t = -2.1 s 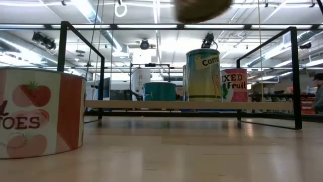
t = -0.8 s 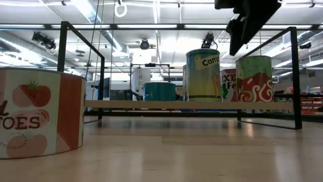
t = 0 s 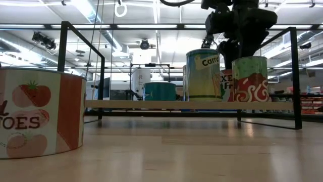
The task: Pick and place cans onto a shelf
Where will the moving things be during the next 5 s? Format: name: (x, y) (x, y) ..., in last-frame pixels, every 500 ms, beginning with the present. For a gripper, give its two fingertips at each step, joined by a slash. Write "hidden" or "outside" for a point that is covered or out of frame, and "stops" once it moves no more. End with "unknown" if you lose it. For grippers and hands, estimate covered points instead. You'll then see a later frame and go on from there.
robot's left gripper: outside outside outside (27, 26)/(26, 24) (23, 61)/(29, 56) (55, 69)/(60, 67) (69, 84)/(73, 80) (62, 93)/(64, 88) (58, 95)/(65, 90) (46, 105)/(54, 101) (67, 103)/(68, 102)
robot's right gripper: (241, 68)/(229, 75) (236, 58)/(227, 68) outside outside outside/(176, 6) outside/(166, 13) outside/(174, 18) outside/(178, 23) outside/(178, 25) outside/(183, 24) outside/(183, 24)

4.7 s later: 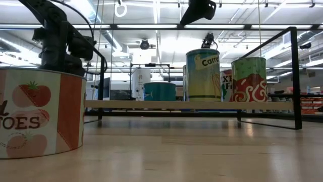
small green peach can: hidden hidden (91, 65) (105, 69) (123, 73) (132, 79) (130, 86) (128, 91) stops
robot's left gripper: (52, 105)/(59, 101) (69, 103)/(69, 102) (88, 69)/(88, 68) (96, 38)/(96, 37) (122, 49)/(122, 49) (131, 79)/(131, 78) (127, 82)/(127, 81) (131, 83)/(130, 82) (129, 74)/(127, 70) (108, 15)/outside outside
robot's right gripper: outside/(183, 24) outside/(183, 24) outside/(187, 20) outside/(192, 13) outside/(195, 11) outside/(195, 11) outside/(195, 11) outside/(194, 9) outside/(194, 8) outside/(198, 4) outside

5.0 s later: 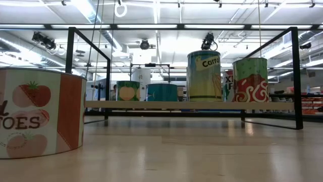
red and white tomato can: (33, 113) (33, 113) (33, 113) (70, 88) (106, 63) (142, 37) (135, 58) (128, 78) (124, 86) (122, 86) (120, 86)
robot's left gripper: outside (13, 52)/(20, 21) (44, 91)/(54, 76) (38, 101)/(42, 96) (80, 29)/(81, 28) (143, 31)/(143, 30) (120, 74)/(120, 74) (134, 80)/(134, 79) (124, 80)/(123, 79) (123, 81)/(123, 80) (125, 83)/(122, 80)

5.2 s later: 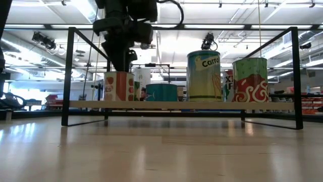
robot's left gripper: (126, 81)/(122, 78) (136, 58)/(134, 52) (133, 10)/(133, 3) outside outside outside outside outside outside outside outside

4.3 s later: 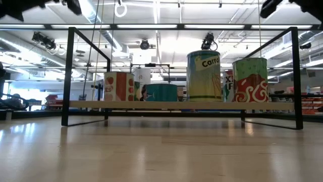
robot's left gripper: outside outside outside outside (64, 6)/(61, 3) (40, 10)/(35, 7) (78, 39)/(75, 38) (87, 58)/(86, 57) (88, 53)/(87, 52) stops
robot's right gripper: outside outside outside outside (280, 5)/(272, 11) outside outside (270, 25)/(264, 30) (269, 27)/(263, 30) (263, 30)/(258, 33) (263, 30)/(258, 33)

